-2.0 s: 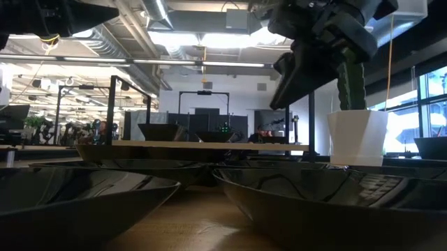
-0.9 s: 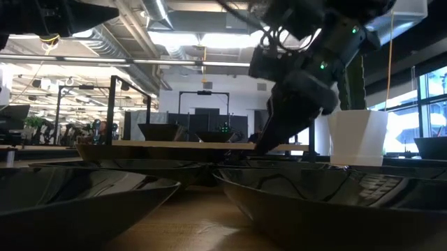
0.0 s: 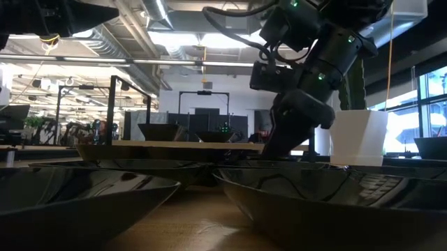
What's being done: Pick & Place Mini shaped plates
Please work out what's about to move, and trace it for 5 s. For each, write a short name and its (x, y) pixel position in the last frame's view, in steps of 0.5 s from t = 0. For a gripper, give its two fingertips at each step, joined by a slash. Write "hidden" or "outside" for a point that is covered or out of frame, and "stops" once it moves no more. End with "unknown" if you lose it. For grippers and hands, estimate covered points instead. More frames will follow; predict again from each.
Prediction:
small black leaf-shaped plate: (264, 161) (264, 161) (265, 160) (267, 141) (275, 136) (314, 153) (330, 155) (341, 162) (348, 165) stops
robot's left gripper: (119, 13)/(119, 13) (119, 13)/(119, 13) (119, 13)/(119, 13) (119, 13)/(119, 13) (119, 13)/(119, 13) (119, 13)/(119, 13) (119, 13)/(119, 13) (119, 14)/(119, 14) (119, 14)/(119, 14) (119, 8)/(118, 8) outside
robot's right gripper: (262, 164)/(261, 161) (263, 166)/(263, 166) (267, 163)/(267, 163) (271, 143)/(271, 143) (260, 114)/(260, 114) (315, 155)/(315, 154) (339, 176)/(336, 173) (355, 162)/(346, 157) (286, 91)/(286, 89) (298, 108)/(298, 107) (354, 96)/(354, 96)

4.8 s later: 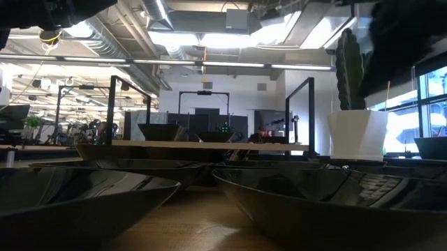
small black leaf-shaped plate: (348, 165) (348, 165) (348, 165) (346, 162) (341, 161) (334, 163) (327, 165) (339, 166) (348, 166) (341, 166) (337, 166)
robot's right gripper: (357, 97)/(358, 97) (301, 111)/(302, 111) (285, 125)/(294, 128) (315, 154)/(324, 153) (317, 167)/(325, 164) (295, 148)/(304, 148) (297, 170)/(306, 167) (314, 170)/(321, 166) (324, 167)/(328, 163) (334, 166)/(334, 165) (329, 164)/(327, 160)

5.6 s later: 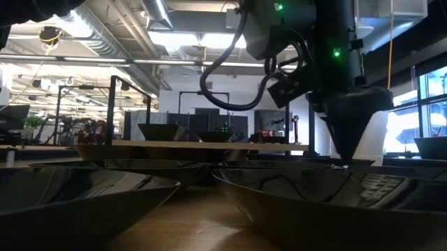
small black leaf-shaped plate: (336, 166) (336, 166) (336, 166) (336, 166) (336, 166) (335, 166) (326, 139) (271, 79) (231, 71) (217, 89) (206, 94)
robot's left gripper: outside outside outside outside outside outside outside outside outside outside (118, 3)/(118, 3)
robot's right gripper: (344, 162)/(340, 156) (349, 162)/(341, 157) (359, 161)/(347, 156) (350, 152)/(328, 144) (353, 174)/(332, 160) (342, 171)/(336, 165) (347, 144)/(347, 144) (265, 45)/(265, 44) (243, 77)/(243, 77) (218, 88)/(218, 88) (220, 94)/(220, 94)

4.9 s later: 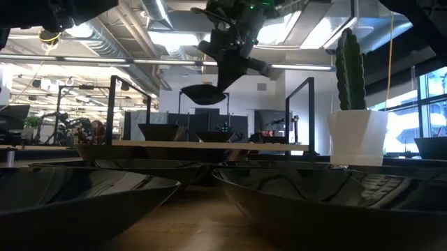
small black leaf-shaped plate: (204, 94) (217, 93) (229, 93) (224, 85) (217, 67) (236, 66) (243, 88) (231, 101) (221, 113) (217, 122) (217, 127)
robot's left gripper: (118, 3)/(118, 3) outside outside (111, 4)/(110, 3) (128, 26)/(122, 26) (169, 12)/(165, 13) (190, 40)/(181, 48) (179, 42)/(170, 51) (146, 52)/(133, 58) (134, 47)/(118, 53) (134, 47)/(118, 52)
robot's right gripper: (218, 93)/(218, 93) (218, 90)/(218, 90) (231, 86)/(231, 86) (230, 80)/(230, 80) (233, 62)/(233, 62) (261, 57)/(261, 57) (270, 93)/(270, 93) (251, 108)/(251, 108) (237, 111)/(237, 111) (234, 118)/(234, 118) (239, 124)/(236, 122)

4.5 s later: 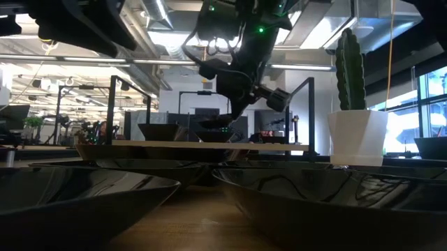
small black leaf-shaped plate: (217, 122) (217, 127) (217, 131) (217, 135) stops
robot's left gripper: (134, 47)/(118, 53) (134, 47)/(118, 52) (134, 47)/(117, 52) outside outside outside outside (172, 5)/(172, 5) (173, 1)/(173, 1) (175, 8)/(175, 8) (174, 6)/(174, 6)
robot's right gripper: (234, 118)/(234, 118) (239, 124)/(236, 122) (243, 122)/(239, 119) (235, 54)/(234, 53) outside (327, 13)/(325, 13) outside outside outside (324, 15)/(321, 17) (341, 27)/(338, 29)

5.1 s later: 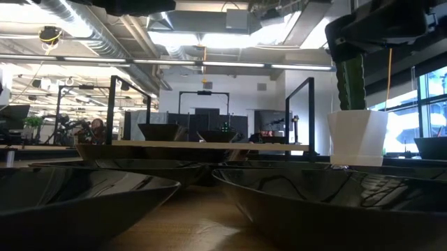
robot's left gripper: (174, 6)/(174, 6) (174, 6)/(174, 6) outside outside (234, 58)/(234, 58) (216, 55)/(216, 54) (205, 32)/(205, 32) (207, 30)/(207, 30) outside (231, 23)/(231, 22) (213, 29)/(213, 29)
robot's right gripper: (346, 32)/(343, 33) (357, 33)/(354, 35) (352, 42)/(349, 43) (346, 31)/(342, 33) (338, 35)/(335, 36) (339, 38)/(337, 39) (325, 30)/(323, 31) (329, 45)/(327, 46) (337, 40)/(334, 41) (348, 41)/(345, 42) (309, 86)/(308, 86)

